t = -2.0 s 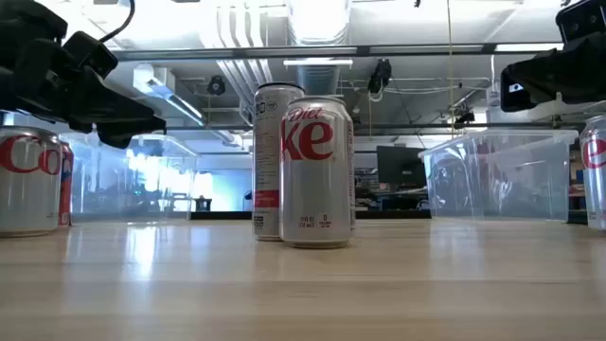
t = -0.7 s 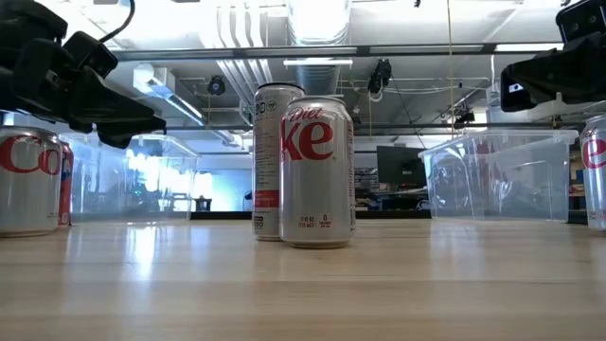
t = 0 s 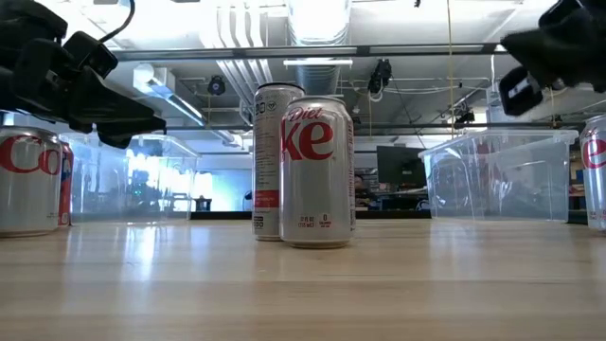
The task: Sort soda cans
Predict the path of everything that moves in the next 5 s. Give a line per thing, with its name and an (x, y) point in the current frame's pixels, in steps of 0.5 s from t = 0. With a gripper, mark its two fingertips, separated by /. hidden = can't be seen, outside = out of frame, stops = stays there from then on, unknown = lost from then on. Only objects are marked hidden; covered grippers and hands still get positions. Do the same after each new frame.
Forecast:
clear plastic bin: (129, 177) (129, 177) (129, 177) (129, 177) (129, 177) (129, 177) (129, 177) (129, 177) (129, 177) (154, 169) (181, 167)
robot's left gripper: (163, 125)/(153, 117) (163, 126)/(153, 118) (163, 127)/(153, 118) (167, 109)/(157, 98) (169, 108)/(160, 96) (179, 79)/(181, 69) (134, 87)/(136, 85) (124, 131)/(120, 130) (125, 160)/(121, 158) (160, 144)/(160, 144) (211, 146)/(211, 146)
robot's right gripper: (500, 37)/(500, 37) (441, 25)/(427, 45) (358, 35)/(342, 70) (316, 82)/(326, 111) (298, 94)/(319, 119) (369, 11)/(379, 37) (381, 33)/(380, 46) (408, 73)/(403, 79) (405, 57)/(400, 67) (405, 62)/(405, 68) (429, 80)/(427, 79)

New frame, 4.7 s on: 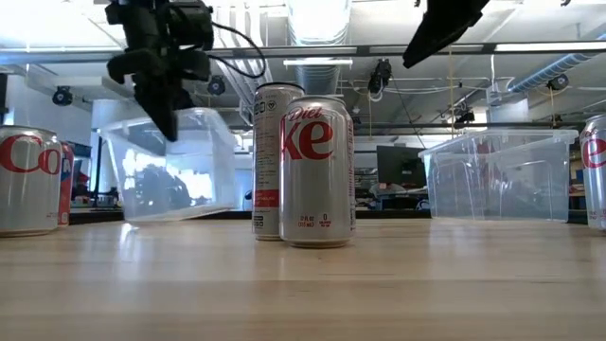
clear plastic bin: (171, 164) (188, 169) (204, 173) (208, 175) (204, 175) (200, 174) stops
clear plastic bin: (498, 176) (498, 176) (498, 176) (488, 173) (470, 168) (453, 163) (404, 164) (362, 170) (329, 174) stops
robot's left gripper: (178, 142)/(178, 142) (219, 154)/(218, 153) (215, 165)/(213, 161) (211, 172)/(211, 172) (201, 167)/(196, 163) (201, 168)/(194, 164) (191, 165)/(182, 161) (183, 144)/(174, 140) (202, 134)/(195, 130) (181, 137)/(173, 134) (201, 112)/(195, 109)
robot's right gripper: (405, 63)/(406, 69) (464, 96)/(458, 92) (497, 122)/(486, 118) (504, 147)/(492, 144) (490, 151)/(488, 151) (441, 133)/(440, 133) (342, 130)/(342, 130) (294, 137)/(295, 139) (300, 80)/(309, 90) (397, 115)/(400, 112) (393, 144)/(390, 144)

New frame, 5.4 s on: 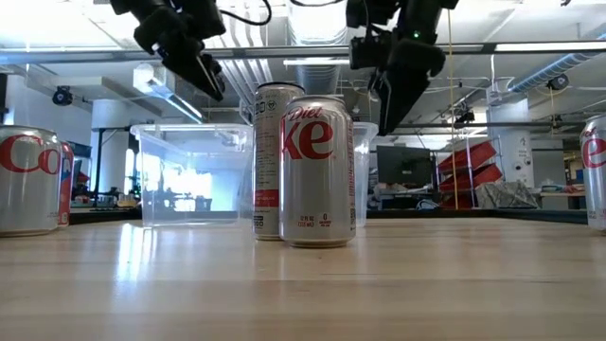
clear plastic bin: hidden hidden hidden hidden hidden hidden hidden hidden hidden (595, 11) (535, 11)
robot's left gripper: (220, 102)/(215, 97) (206, 123)/(200, 119) (191, 128)/(185, 124) (207, 102)/(201, 95) outside outside outside outside outside outside outside
robot's right gripper: (390, 131)/(384, 135) (345, 101)/(347, 105) (360, 128)/(358, 130) (350, 59)/(349, 66) outside outside outside outside outside outside outside

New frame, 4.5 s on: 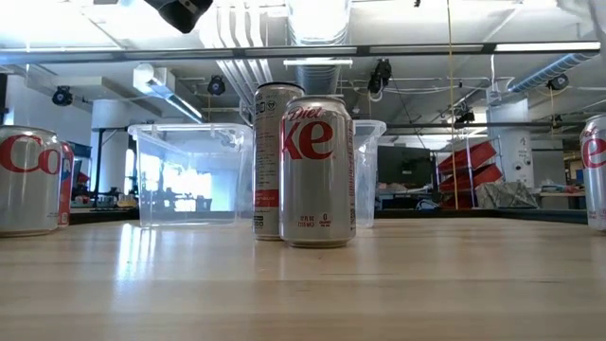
clear plastic bin: (595, 11) (535, 11) (476, 10) (435, 20) (423, 45) (472, 104) (465, 164) (454, 169) (445, 170) (439, 169) (438, 165)
robot's left gripper: outside outside outside outside outside (197, 0)/outside (209, 18)/(199, 5) (210, 18)/(201, 5) (210, 18)/(201, 4) (210, 17)/(201, 4) (207, 29)/(198, 17)
robot's right gripper: outside outside outside outside outside (493, 85)/(492, 85) (480, 142)/(479, 142) (473, 142)/(468, 142) (470, 143)/(468, 143) (455, 140)/(454, 140) (456, 145)/(455, 145)

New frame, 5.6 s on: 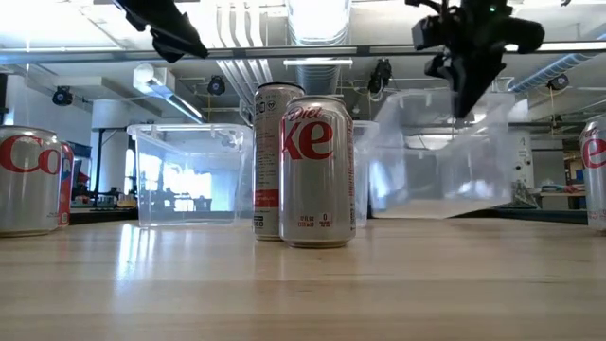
clear plastic bin: (439, 154) (441, 170) (434, 168) stops
robot's left gripper: (205, 62)/(198, 52) (209, 84)/(205, 77) (212, 116)/(208, 112) (217, 124)/(213, 122) (211, 134)/(206, 132) (194, 142)/(191, 141) (195, 143)/(193, 142) (194, 143)/(193, 143) (194, 143)/(192, 143) (190, 146)/(187, 145) (191, 145)/(187, 144)
robot's right gripper: (464, 121)/(463, 121) (461, 148)/(460, 148) (456, 136)/(453, 136) (443, 115)/(435, 117) (378, 89)/(373, 93) (350, 130)/(347, 132) (333, 140)/(332, 141) (325, 139)/(325, 139) stops

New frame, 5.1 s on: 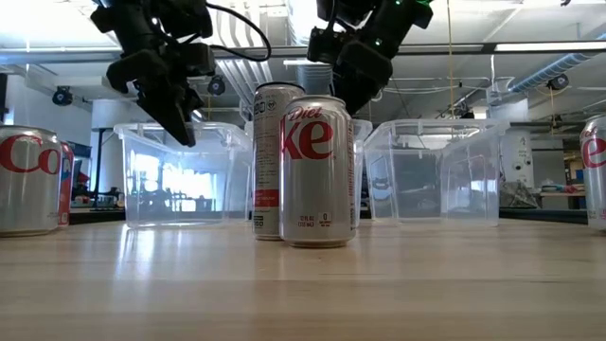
silver Diet Coke can: (600, 173) (600, 173) (600, 173) (600, 173) (600, 173) (600, 173) (600, 173) (599, 172) (584, 144) (502, 41) (411, 63)
robot's left gripper: (192, 145)/(188, 144) (197, 138)/(190, 134) (213, 82)/(205, 69) outside outside (285, 0)/outside (292, 1)/outside (292, 1)/outside outside outside (274, 3)/outside
robot's right gripper: (322, 136)/(322, 137) (324, 105)/(323, 108) (367, 18)/(364, 33) (518, 26)/(492, 51) outside/(565, 82) outside/(580, 117) outside outside outside/(604, 163) outside/(459, 15) (411, 77)/(405, 81)

